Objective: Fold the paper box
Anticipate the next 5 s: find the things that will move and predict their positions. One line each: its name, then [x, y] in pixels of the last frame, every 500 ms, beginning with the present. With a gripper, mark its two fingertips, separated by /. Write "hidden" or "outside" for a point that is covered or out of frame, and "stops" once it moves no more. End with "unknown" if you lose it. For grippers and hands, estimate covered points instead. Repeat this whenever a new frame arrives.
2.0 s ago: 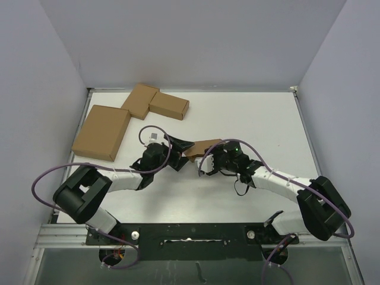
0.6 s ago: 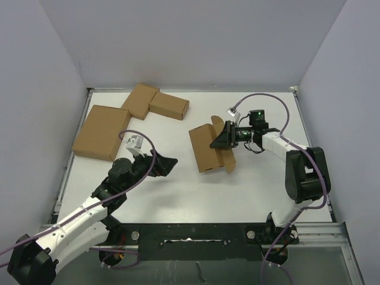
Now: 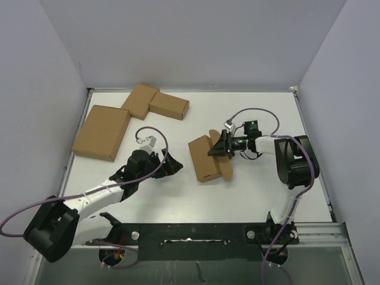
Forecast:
brown paper box with flaps: [209, 157] [211, 159] [212, 160] [213, 161] [208, 163] [199, 166] stops
robot's left gripper: [168, 168]/[182, 165] [176, 162]/[189, 158] [175, 160]/[189, 158] [180, 157]/[194, 156] [182, 156]/[197, 157] [170, 158]/[186, 161] [170, 159]/[184, 162] [171, 161]/[185, 163] [172, 163]/[185, 165] [174, 162]/[187, 164] [176, 162]/[188, 164]
robot's right gripper: [208, 154]/[212, 157] [210, 158]/[216, 161] [220, 156]/[231, 155] [227, 153]/[228, 153] [214, 167]/[215, 166] [209, 171]/[209, 170] [220, 198]/[215, 183] [215, 199]/[209, 189] [211, 193]/[208, 186] [213, 189]/[211, 185] [212, 185]/[211, 182]

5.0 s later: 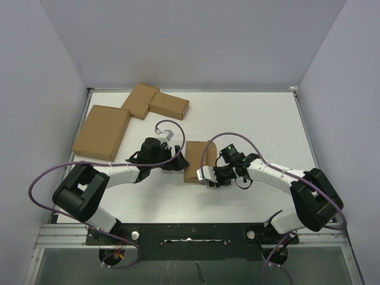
robot's left gripper: [176, 162]/[188, 164] [178, 163]/[188, 164] [179, 163]/[189, 164] [183, 165]/[193, 166] [186, 163]/[195, 164] [188, 163]/[196, 163] [188, 164]/[195, 163] [188, 164]/[195, 163] [189, 165]/[196, 164] [189, 166]/[197, 165] [180, 162]/[190, 162]
robot's right gripper: [212, 185]/[211, 182] [211, 182]/[210, 180] [209, 179]/[209, 178] [208, 178]/[208, 177] [208, 179]/[208, 178] [209, 179]/[209, 178] [210, 179]/[210, 178] [210, 179]/[210, 178] [207, 179]/[207, 178] [209, 177]/[210, 170] [220, 149]/[222, 142]

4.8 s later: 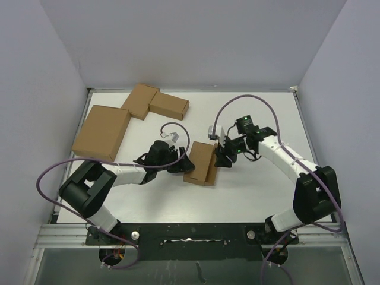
robot's left gripper: [184, 166]/[194, 166] [177, 164]/[184, 165] [181, 183]/[189, 183] [184, 181]/[192, 180] [181, 176]/[189, 175] [178, 163]/[186, 162] [185, 149]/[193, 149] [181, 139]/[189, 139] [175, 154]/[183, 157] [180, 174]/[189, 175] [185, 172]/[194, 171]
robot's right gripper: [215, 165]/[216, 157] [214, 140]/[217, 136] [207, 145]/[210, 142] [208, 147]/[210, 145] [214, 151]/[215, 149] [220, 164]/[221, 162] [217, 174]/[218, 171] [220, 170]/[220, 164] [223, 162]/[226, 148] [225, 160]/[229, 154] [223, 163]/[226, 159]

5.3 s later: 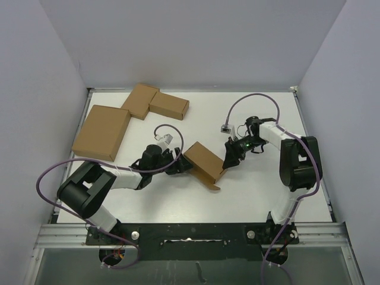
robot's left gripper: [184, 167]/[194, 166] [180, 168]/[189, 168] [184, 170]/[193, 177] [192, 187]/[196, 203] [198, 186]/[201, 201] [207, 183]/[210, 196] [210, 183]/[213, 193] [210, 184]/[213, 194] [208, 185]/[211, 195] [208, 187]/[210, 198] [209, 184]/[211, 194]
robot's right gripper: [223, 168]/[225, 163] [225, 168]/[228, 162] [226, 164]/[227, 152] [221, 181]/[216, 164] [222, 184]/[216, 168] [223, 183]/[217, 167] [223, 182]/[218, 165] [224, 174]/[222, 158] [222, 170]/[223, 155] stops

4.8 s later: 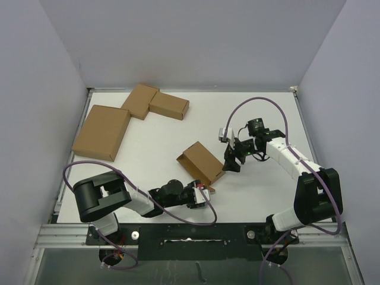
robot's left gripper: [207, 188]/[209, 198] [210, 184]/[212, 193] [211, 185]/[213, 192] [211, 188]/[212, 191] [212, 186]/[213, 188] [212, 185]/[213, 186] [211, 183]/[211, 184] [208, 181]/[209, 182] [206, 180]/[207, 182] stops
robot's right gripper: [223, 169]/[224, 155] [223, 169]/[225, 155] [222, 168]/[225, 155] [221, 166]/[225, 154] [220, 164]/[224, 156] [219, 164]/[222, 161] stops

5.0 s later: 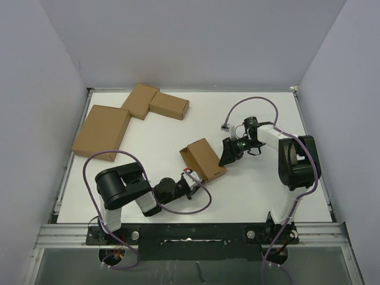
robot's left gripper: [204, 181]/[205, 182] [203, 181]/[204, 182] [203, 181]/[203, 182] [202, 181]/[202, 182] [201, 181]/[202, 182] [202, 180]/[203, 181] [205, 179]/[205, 180] [201, 174]/[207, 182] [174, 159]/[189, 163] [169, 168]/[184, 161] [175, 157]/[188, 148]

